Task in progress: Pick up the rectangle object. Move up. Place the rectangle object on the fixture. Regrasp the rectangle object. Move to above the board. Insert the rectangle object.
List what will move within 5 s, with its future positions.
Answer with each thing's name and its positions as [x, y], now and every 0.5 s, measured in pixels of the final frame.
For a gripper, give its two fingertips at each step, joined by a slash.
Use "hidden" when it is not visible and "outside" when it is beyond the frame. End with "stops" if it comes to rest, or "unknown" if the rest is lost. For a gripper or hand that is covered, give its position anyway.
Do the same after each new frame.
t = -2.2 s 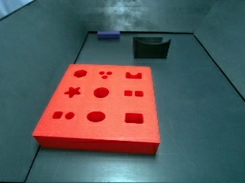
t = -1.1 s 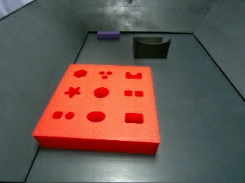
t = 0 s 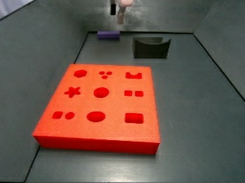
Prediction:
purple rectangular block: [109, 35] [109, 35] [109, 35] [109, 35] [109, 35] [106, 36] [104, 37] [102, 37] [102, 32] [102, 23] [101, 11]
gripper: [121, 24]/[114, 16] [118, 28]/[116, 20] [116, 33]/[116, 25] [116, 40]/[116, 32] [117, 39]/[116, 32] [116, 43]/[115, 35] [115, 41]/[115, 38] [114, 40]/[114, 37] [115, 37]/[114, 34] [114, 27]/[114, 24] [114, 14]/[114, 12]

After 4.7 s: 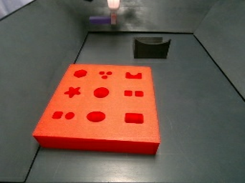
purple rectangular block: [102, 20] [101, 4] [104, 2] [113, 11] [127, 24] [141, 19] [153, 4] [154, 0] [154, 10] [154, 25] [152, 37]
gripper: [115, 23]/[114, 20] [114, 8]/[114, 5] outside [131, 13]/[125, 11] [145, 23]/[135, 21] [153, 19]/[141, 19] [159, 3]/[148, 4] [160, 2]/[148, 3] [157, 15]/[147, 15] [155, 35]/[145, 34] [155, 49]/[146, 49]

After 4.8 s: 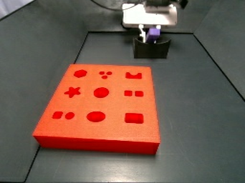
purple rectangular block: [153, 36] [152, 39] [151, 41] stops
gripper: [155, 44]/[146, 44] [159, 49]/[142, 49] [164, 39]/[142, 39] [167, 23]/[144, 23] [173, 8]/[146, 6] [175, 2]/outside [174, 2]/outside outside outside outside [168, 1]/outside

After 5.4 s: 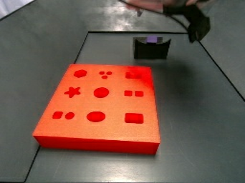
purple rectangular block: [151, 41] [151, 41] hidden hidden hidden [152, 5] hidden hidden hidden hidden hidden
gripper: [164, 18]/[140, 18] [162, 33]/[139, 34] [162, 41]/[140, 41] [155, 42]/[145, 42] [158, 24]/[147, 24] [160, 6]/[148, 5] outside outside outside outside outside

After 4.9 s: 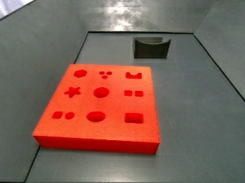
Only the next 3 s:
purple rectangular block: hidden [132, 2] [147, 46] [145, 74] [141, 95] [137, 102] [138, 105]
gripper: outside outside [159, 46]/[135, 44] [158, 79]/[137, 78] [152, 97]/[131, 96] [148, 101]/[127, 100] [150, 103]/[130, 102]

